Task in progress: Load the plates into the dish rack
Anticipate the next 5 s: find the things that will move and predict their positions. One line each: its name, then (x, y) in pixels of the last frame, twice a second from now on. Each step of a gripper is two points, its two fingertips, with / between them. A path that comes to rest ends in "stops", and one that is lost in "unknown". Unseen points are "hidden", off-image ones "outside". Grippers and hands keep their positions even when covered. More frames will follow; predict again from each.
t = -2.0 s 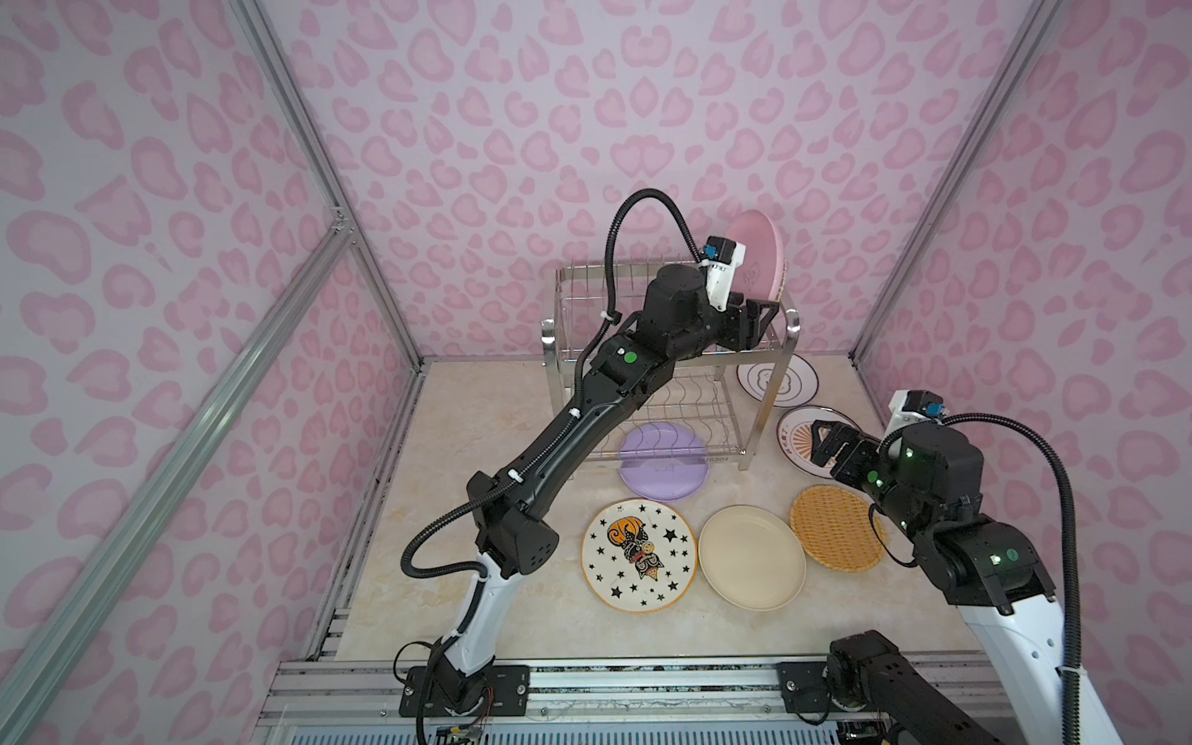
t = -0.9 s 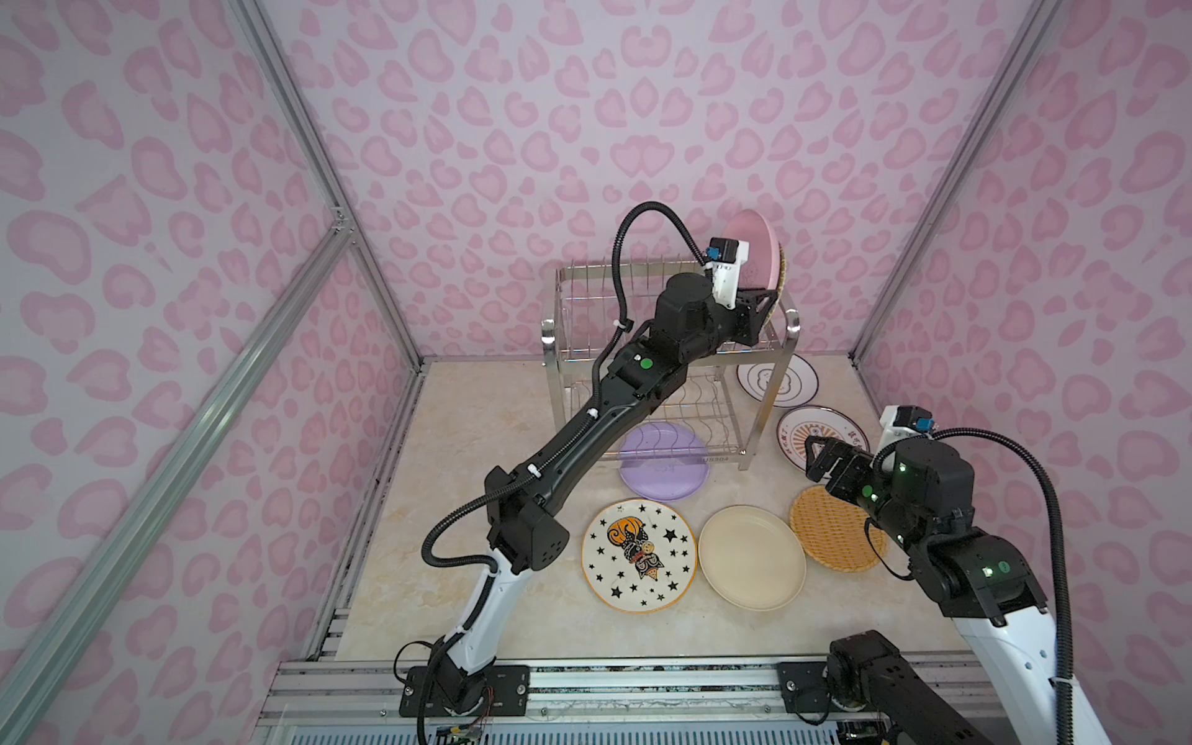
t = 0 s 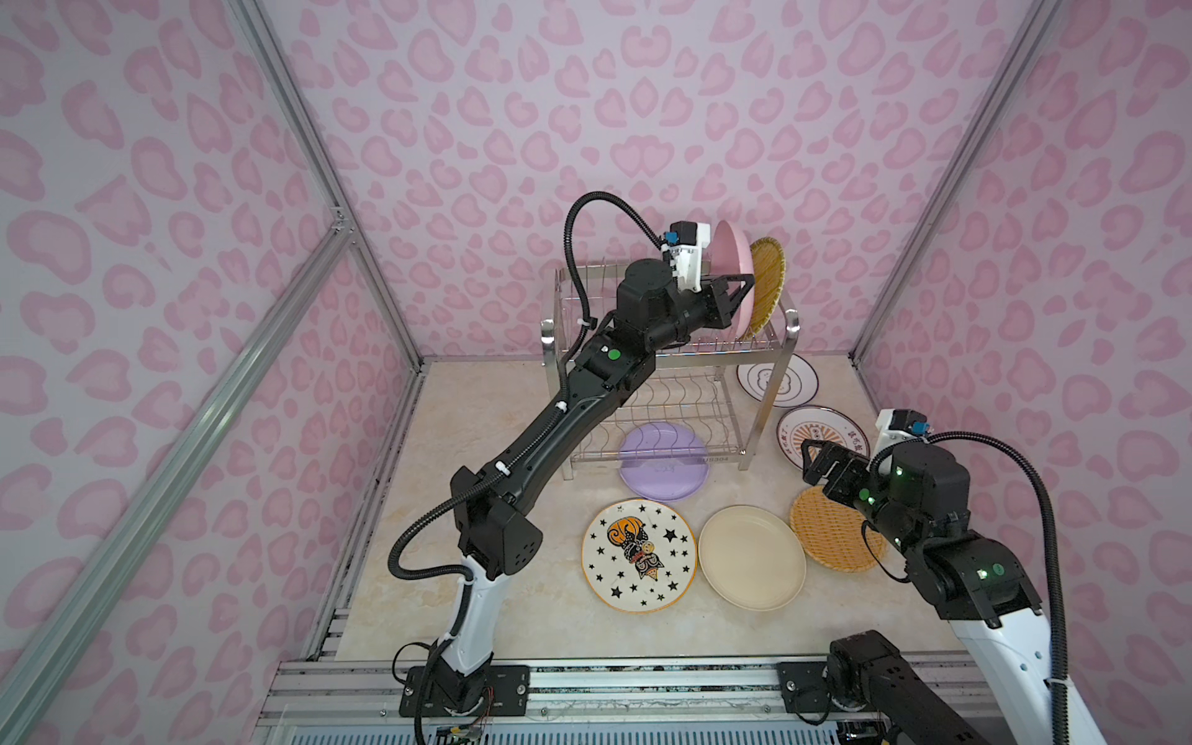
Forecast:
robot's left gripper: (750, 277)/(752, 277) (745, 277)/(747, 276) (748, 281)/(750, 281) (727, 278)/(729, 278) (726, 289)/(727, 289) (730, 292)/(731, 293) (737, 305)/(738, 306) (747, 321)/(748, 322) (741, 317)/(759, 330) (726, 305)/(759, 319) (745, 292)/(775, 303)
robot's right gripper: (805, 443)/(854, 463) (803, 446)/(852, 466) (799, 447)/(847, 467) (794, 446)/(841, 467) (788, 448)/(833, 469) (786, 448)/(830, 469) (785, 449)/(829, 470) (788, 447)/(833, 466) (815, 401)/(864, 418) (797, 367)/(855, 378) (804, 368)/(863, 379)

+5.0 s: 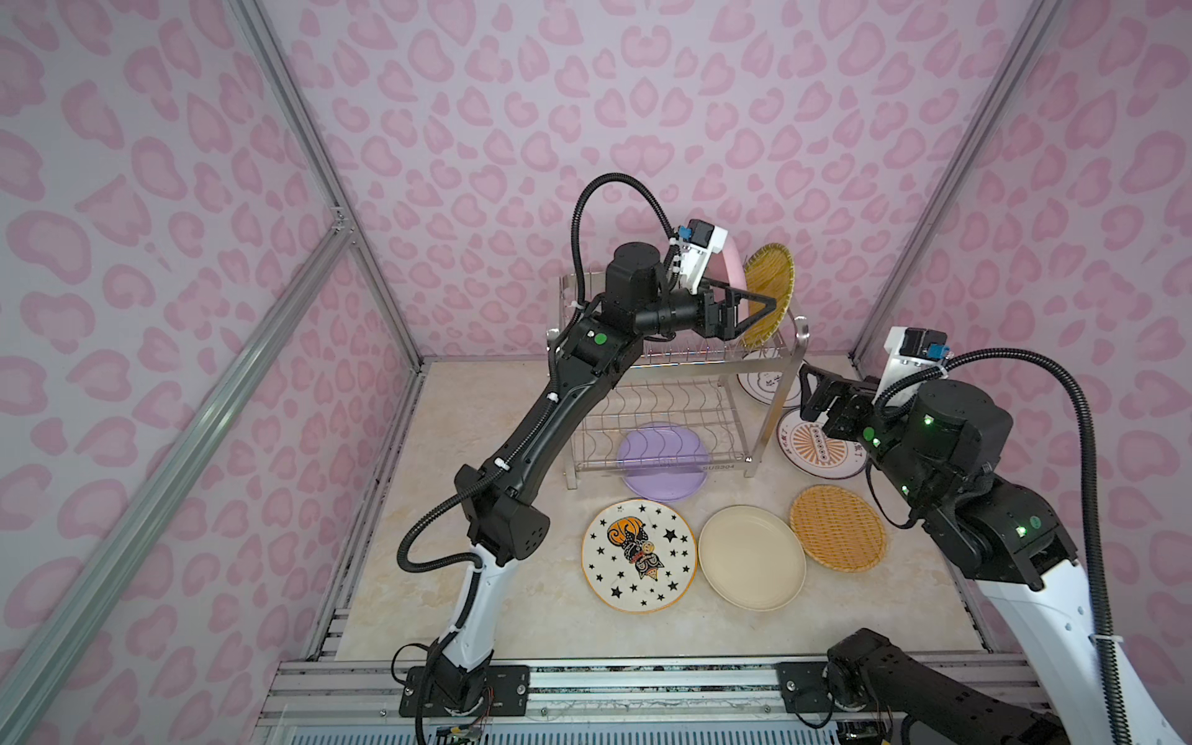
robot's left gripper: (745, 292)/(775, 303) (757, 298)/(783, 306) (743, 289)/(771, 297) (706, 287)/(741, 298) (585, 414)/(626, 431) (548, 519)/(593, 514) (559, 568)/(601, 555) (581, 578)/(610, 562) (592, 576)/(612, 560) (597, 573)/(602, 568) (589, 564)/(591, 562)
robot's right gripper: (804, 368)/(863, 379) (806, 367)/(866, 378) (805, 354)/(863, 366) (815, 384)/(872, 395) (797, 434)/(851, 442) (794, 472)/(847, 483) (779, 492)/(827, 497) (767, 496)/(812, 500) (767, 501)/(810, 504) (762, 504)/(803, 507) (755, 502)/(794, 506)

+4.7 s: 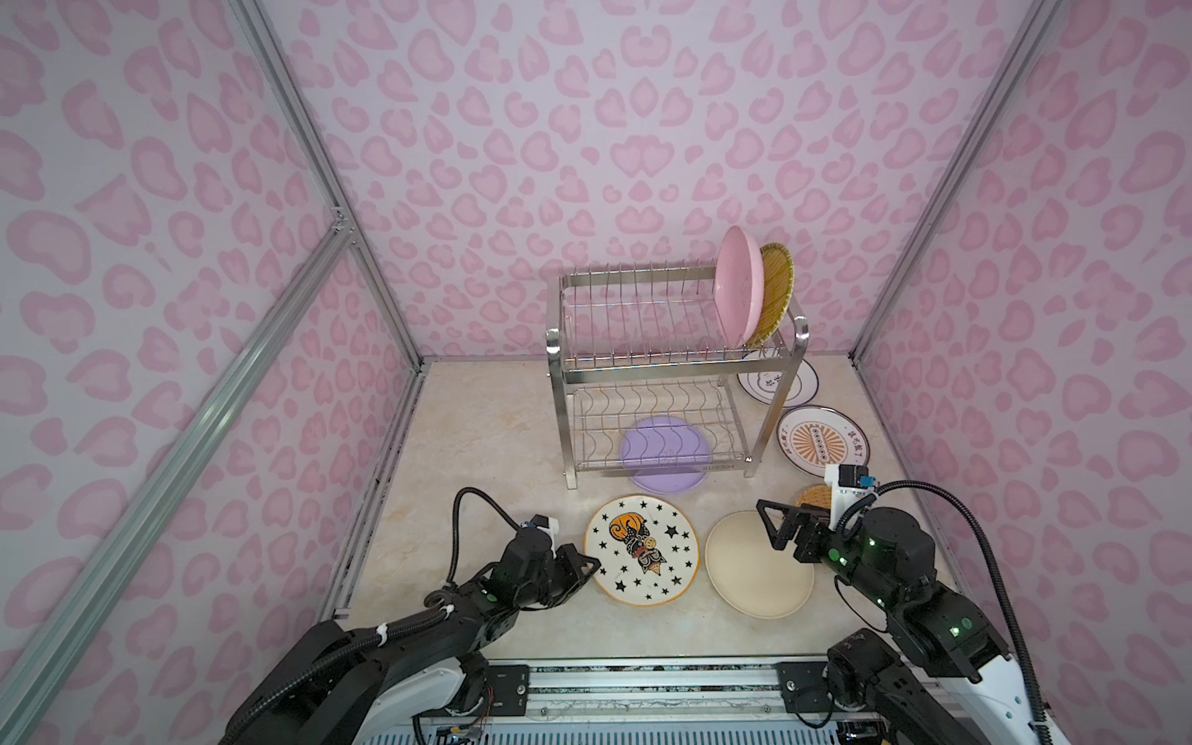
white star-patterned plate: (641, 549) (644, 539) (647, 529) (659, 515) (671, 505) (681, 503) (703, 498) (736, 457) (729, 369) (719, 277) (725, 262)
robot's left gripper: (597, 566)/(599, 564) (586, 564)/(588, 562) (593, 546)/(595, 544) (607, 525)/(609, 523) (617, 515)/(618, 514) (621, 513)/(622, 512) (616, 503)/(635, 492) (601, 493)/(621, 486) (595, 502)/(616, 492) stops
robot's right gripper: (758, 503)/(798, 507) (750, 501)/(789, 505) (735, 489)/(767, 494) (732, 483)/(745, 491) (716, 487)/(720, 490) (722, 491)/(722, 492) (743, 492)/(744, 493) (799, 462)/(800, 462) (803, 359)/(804, 359) (762, 261)/(767, 260) (771, 236)/(777, 236)

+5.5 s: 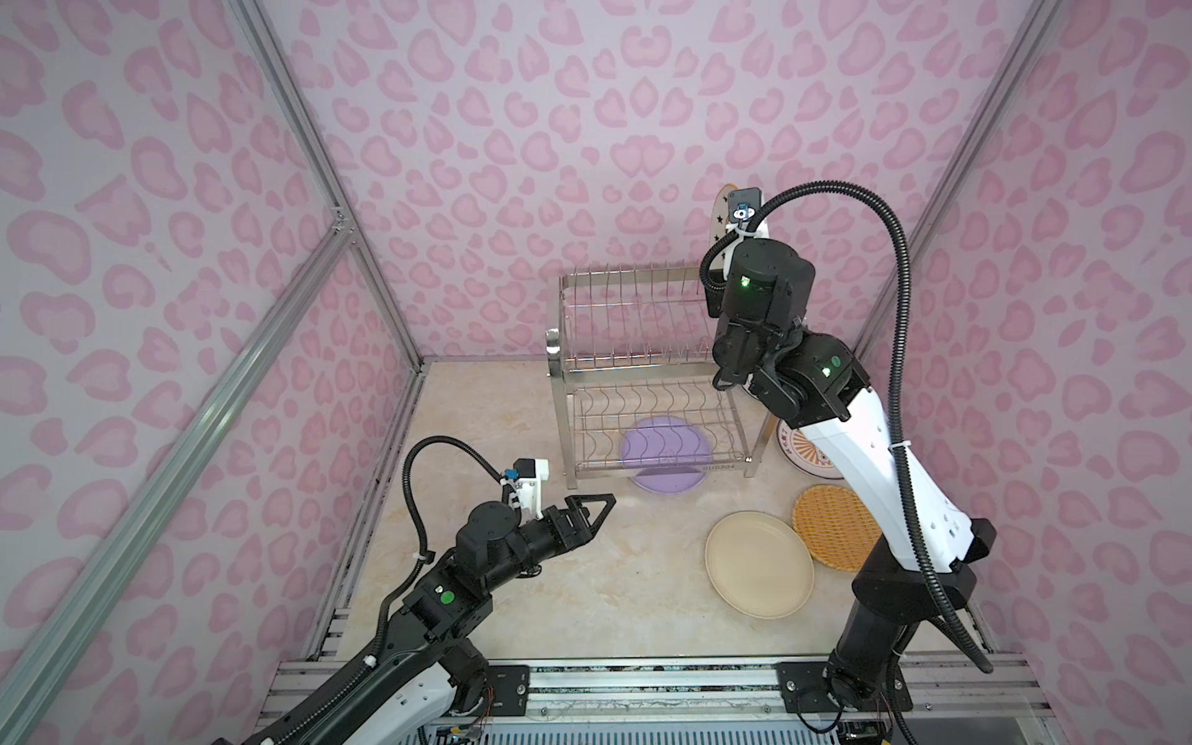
robot's left gripper: (589, 510)/(614, 499) (588, 511)/(613, 500) (589, 512)/(615, 501) (589, 512)/(615, 501) (590, 510)/(617, 499) (590, 509)/(617, 498) (591, 509)/(618, 498) (591, 510)/(619, 498) (596, 510)/(623, 499) (613, 525)/(640, 509) (635, 536)/(663, 516)
robot's right gripper: (756, 247)/(760, 246) (740, 253)/(744, 253) (740, 243)/(744, 242) (736, 260)/(740, 260) (741, 263)/(745, 262) (739, 270)/(742, 269) (734, 274)/(743, 274) (718, 264)/(766, 262) (721, 249)/(797, 245) (771, 328)/(839, 326) (793, 415)/(841, 426)

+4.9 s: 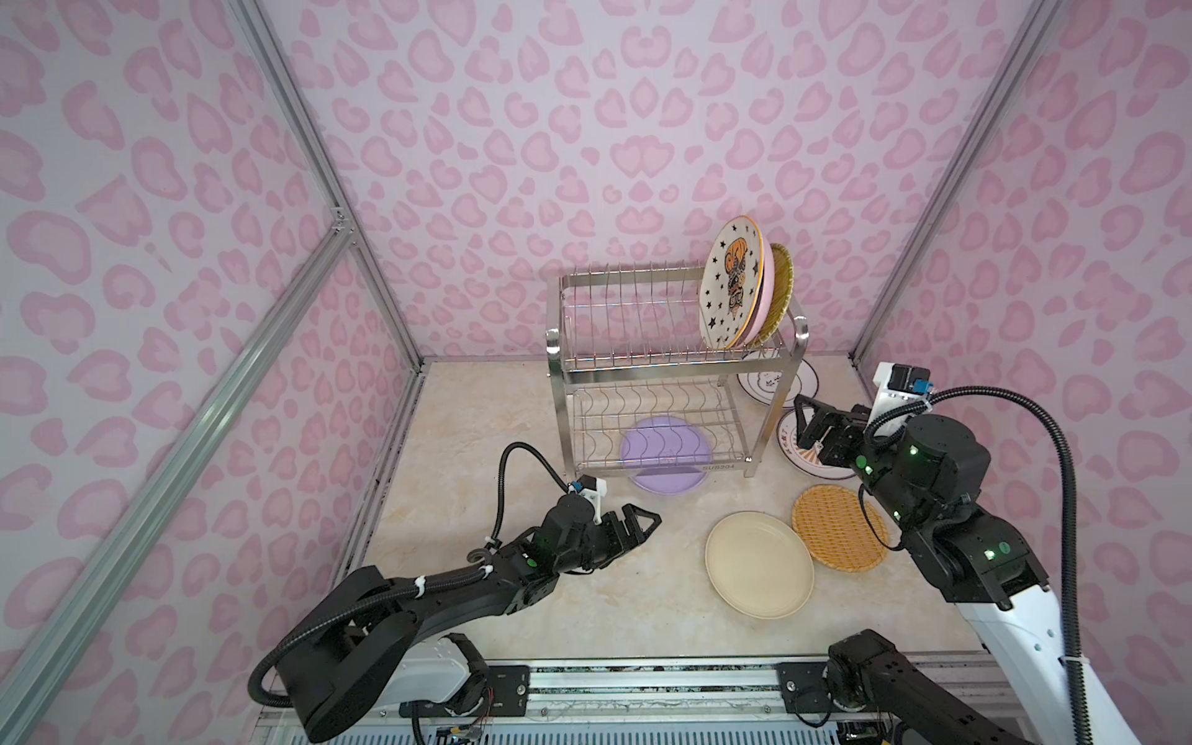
purple plate: (665, 454) (665, 454) (665, 454) (665, 454) (665, 451) (668, 453) (675, 468) (660, 498) (647, 528) (663, 535) (686, 491)
robot's left gripper: (631, 538)/(659, 519) (640, 525)/(665, 502) (655, 504)/(672, 485) (657, 494)/(666, 482) (654, 493)/(661, 485) (655, 491)/(659, 485) (650, 498)/(651, 496) (624, 533)/(626, 531) (607, 560)/(608, 558) (619, 564)/(621, 563) (638, 516)/(640, 515)
robot's right gripper: (797, 398)/(851, 407) (772, 455)/(805, 469) (767, 464)/(798, 475) (767, 467)/(798, 478) (767, 471)/(797, 481) (769, 471)/(799, 481) (769, 472)/(800, 483) (768, 472)/(798, 483) (764, 469)/(794, 480) (761, 462)/(790, 474) (741, 475)/(769, 477)

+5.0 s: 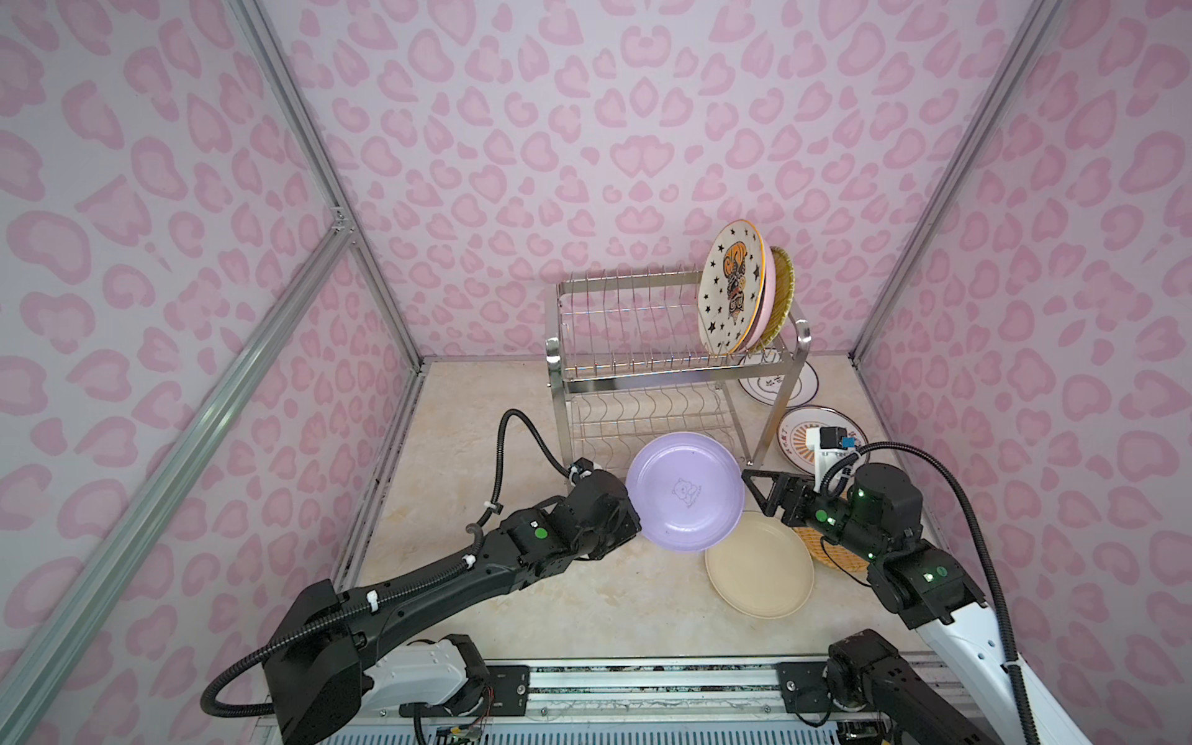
purple plate: (685, 492) (693, 484) (698, 482) (708, 479) (723, 465) (739, 442) (736, 371) (713, 274) (708, 264) (709, 278) (712, 289)
robot's left gripper: (636, 519)/(638, 517) (643, 508)/(645, 506) (649, 506)/(651, 505) (645, 505)/(665, 494) (625, 497)/(661, 486) (586, 485)/(621, 480) (588, 493)/(625, 488) (588, 497)/(625, 490) stops
robot's right gripper: (743, 473)/(771, 476) (734, 478)/(751, 479) (744, 478)/(746, 479) (753, 475)/(756, 476) (773, 469)/(776, 468) (795, 444)/(797, 444) (789, 372)/(793, 372) (783, 269)/(788, 269) (760, 254)/(766, 254) (753, 252)/(758, 251) (743, 266)/(747, 266)

